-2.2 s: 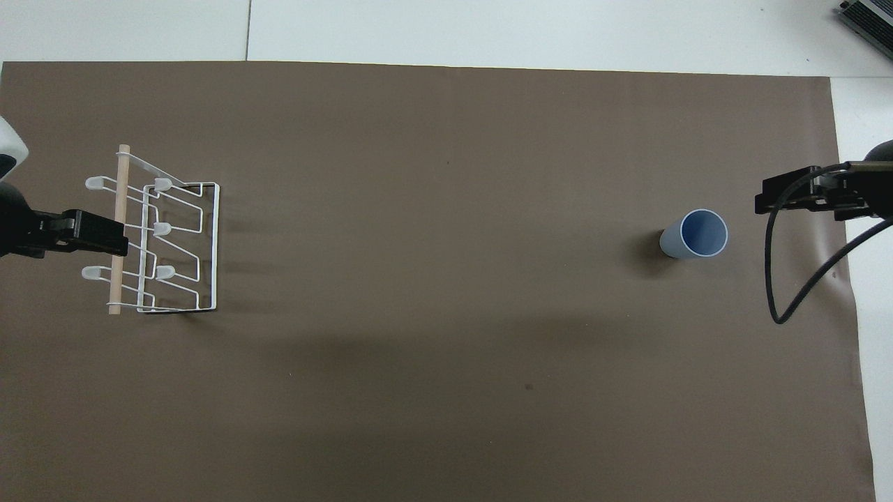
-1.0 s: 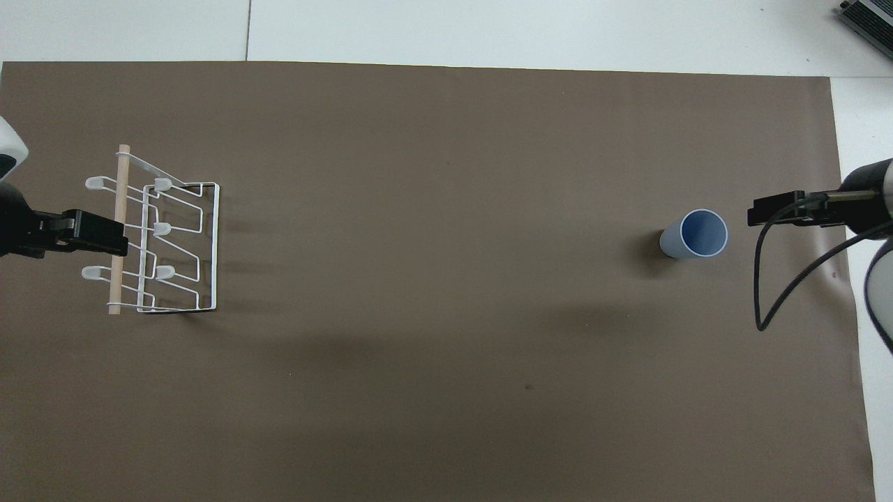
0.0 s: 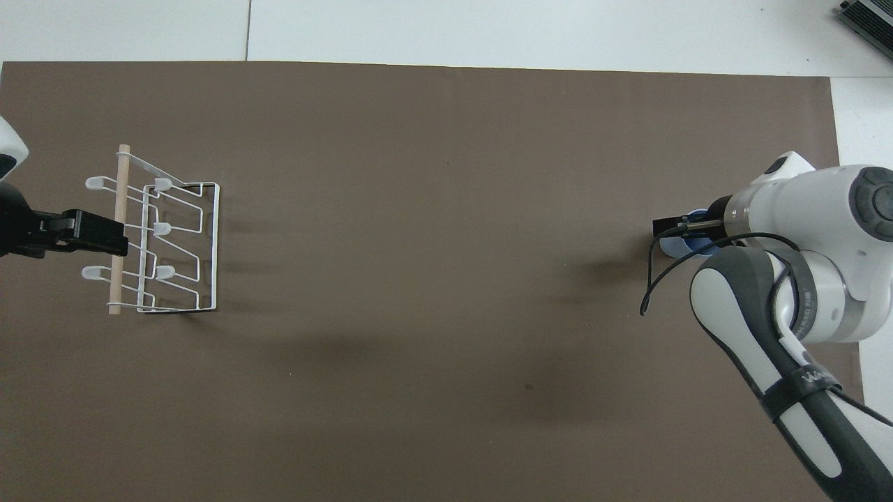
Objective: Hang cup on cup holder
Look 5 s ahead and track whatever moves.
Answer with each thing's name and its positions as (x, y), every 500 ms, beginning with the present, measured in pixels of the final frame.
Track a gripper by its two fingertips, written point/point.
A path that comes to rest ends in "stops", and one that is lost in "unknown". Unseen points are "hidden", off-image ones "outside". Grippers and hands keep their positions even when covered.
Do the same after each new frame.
blue plastic cup: (695, 234) (695, 234) (690, 241) (665, 249) (597, 235) (536, 216) (474, 217) (406, 228) (343, 256) (324, 269) (324, 269)
robot's left gripper: (118, 246)/(40, 248) (118, 246)/(40, 248) (118, 246)/(40, 248) (118, 246)/(40, 248) (118, 246)/(40, 248) (117, 246)/(38, 248) (164, 237)/(99, 268) (225, 192)/(198, 262) (267, 210)/(261, 283) (280, 222)/(277, 296) (297, 238)/(292, 311)
robot's right gripper: (709, 229)/(657, 231) (692, 245)/(652, 248) (673, 249)/(668, 249) (649, 258)/(646, 259) (584, 236)/(582, 236) (534, 217)/(532, 217) (477, 219)/(476, 219) (404, 227)/(403, 226) (340, 256)/(338, 255) (322, 268)/(320, 267) (322, 269)/(319, 269)

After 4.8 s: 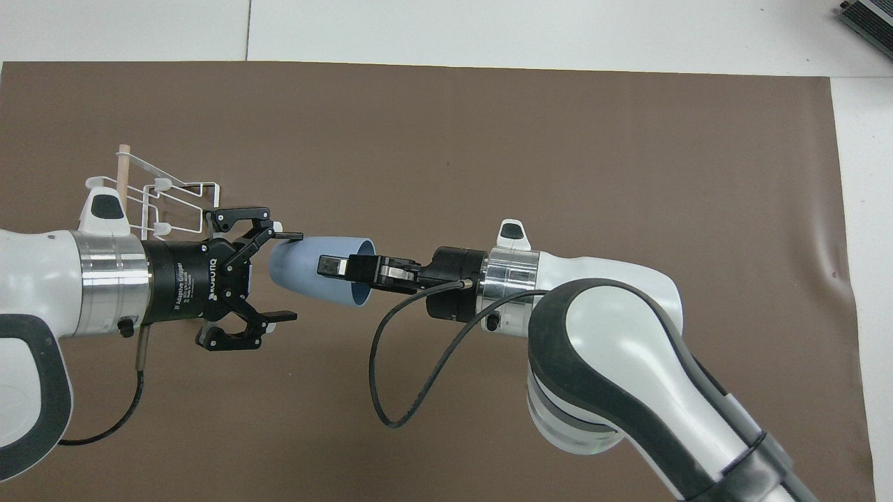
blue plastic cup: (324, 269) (325, 269) (325, 268) (325, 267) (325, 263) (306, 258) (234, 246) (168, 193) (137, 155) (145, 153) (149, 162)
robot's left gripper: (295, 236)/(290, 309) (300, 234)/(297, 306) (293, 220)/(296, 291) (312, 228)/(313, 287) (312, 230)/(313, 285) (294, 226)/(295, 281) (229, 218)/(221, 270) (153, 154)/(129, 202) (122, 114)/(78, 150) (136, 112)/(92, 141) (139, 124)/(95, 151)
robot's right gripper: (322, 268)/(320, 268) (323, 267)/(321, 266) (323, 266)/(321, 266) (326, 263)/(324, 262) (330, 263)/(321, 259) (349, 273)/(310, 260) (394, 253)/(341, 270) (507, 237)/(460, 276) (636, 218)/(586, 254) (774, 246)/(696, 263) (859, 243)/(777, 245)

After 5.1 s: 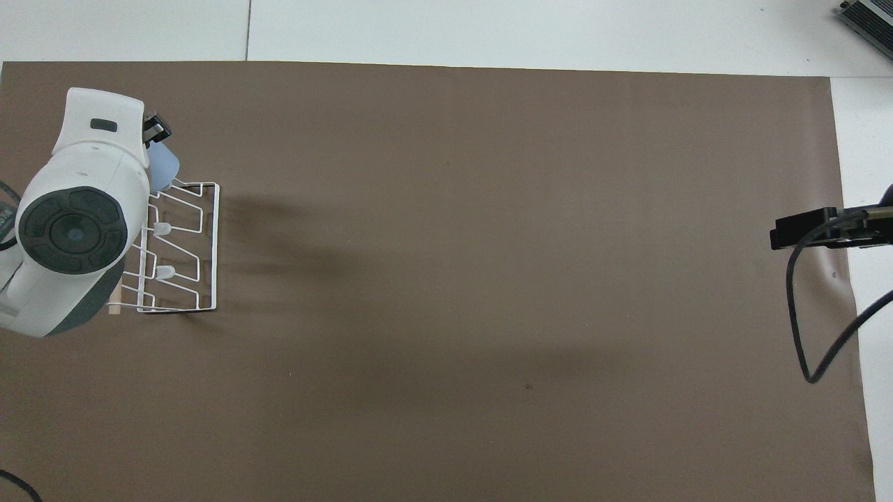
blue plastic cup: (149, 163) (149, 165) (145, 166) (158, 183) (168, 193) (183, 200) stops
robot's left gripper: (140, 125)/(96, 152) (140, 131)/(96, 159) (133, 129)/(88, 158) (150, 150)/(106, 176) (161, 158)/(119, 184) (163, 153)/(110, 186) (162, 141)/(110, 177) (179, 133)/(132, 173) (171, 106)/(127, 156) (142, 127)/(79, 169) (115, 197)/(36, 207)
robot's right gripper: (858, 242)/(777, 243) (832, 254)/(755, 254) (821, 258)/(744, 259) (823, 264)/(747, 266) stops

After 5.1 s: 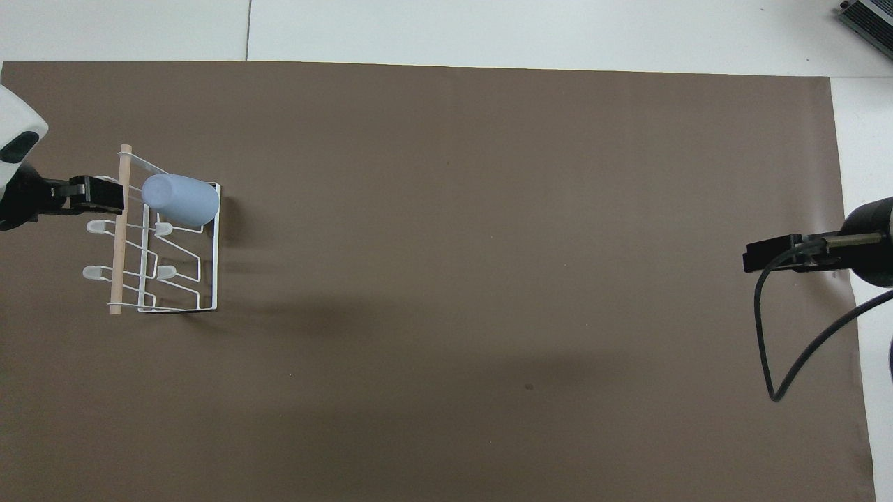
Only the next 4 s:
robot's left gripper: (112, 205)/(32, 211) (93, 221)/(6, 221) (84, 206)/(0, 209) (85, 211)/(3, 213) (87, 219)/(2, 215) (93, 237)/(10, 230) (107, 247)/(29, 241) (94, 248)/(13, 240) (92, 248)/(11, 240)

